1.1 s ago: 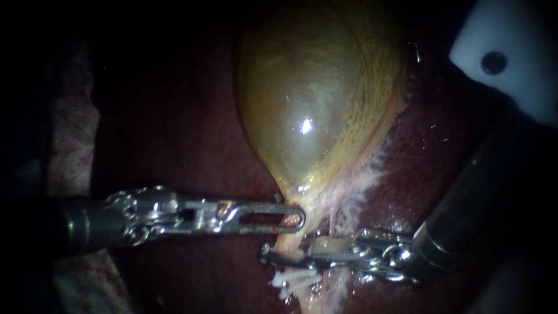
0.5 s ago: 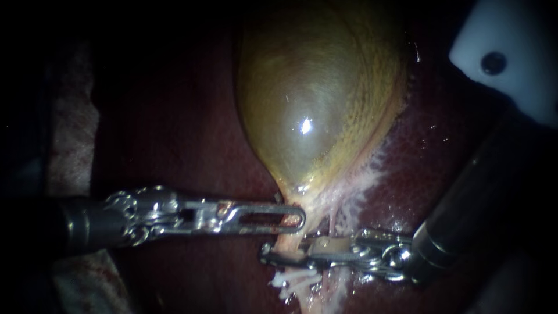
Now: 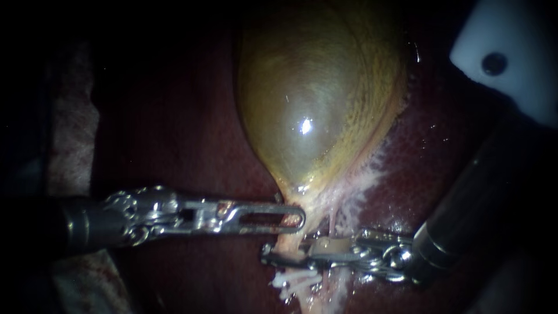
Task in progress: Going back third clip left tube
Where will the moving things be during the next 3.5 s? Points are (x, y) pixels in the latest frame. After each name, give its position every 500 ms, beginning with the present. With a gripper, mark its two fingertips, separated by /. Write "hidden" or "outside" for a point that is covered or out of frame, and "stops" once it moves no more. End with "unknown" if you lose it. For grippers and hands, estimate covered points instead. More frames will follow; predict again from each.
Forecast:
white surgical clip: (286, 256) (289, 254) (291, 254) (292, 253) (292, 253) (292, 253) (293, 252) (296, 249)
right gripper: (265, 249)/(262, 260) (276, 246)/(266, 271) (284, 244)/(270, 277) (298, 240)/(287, 275) (312, 235)/(303, 272) (341, 228)/(334, 267) (383, 197)/(371, 248) (383, 196)/(371, 247)

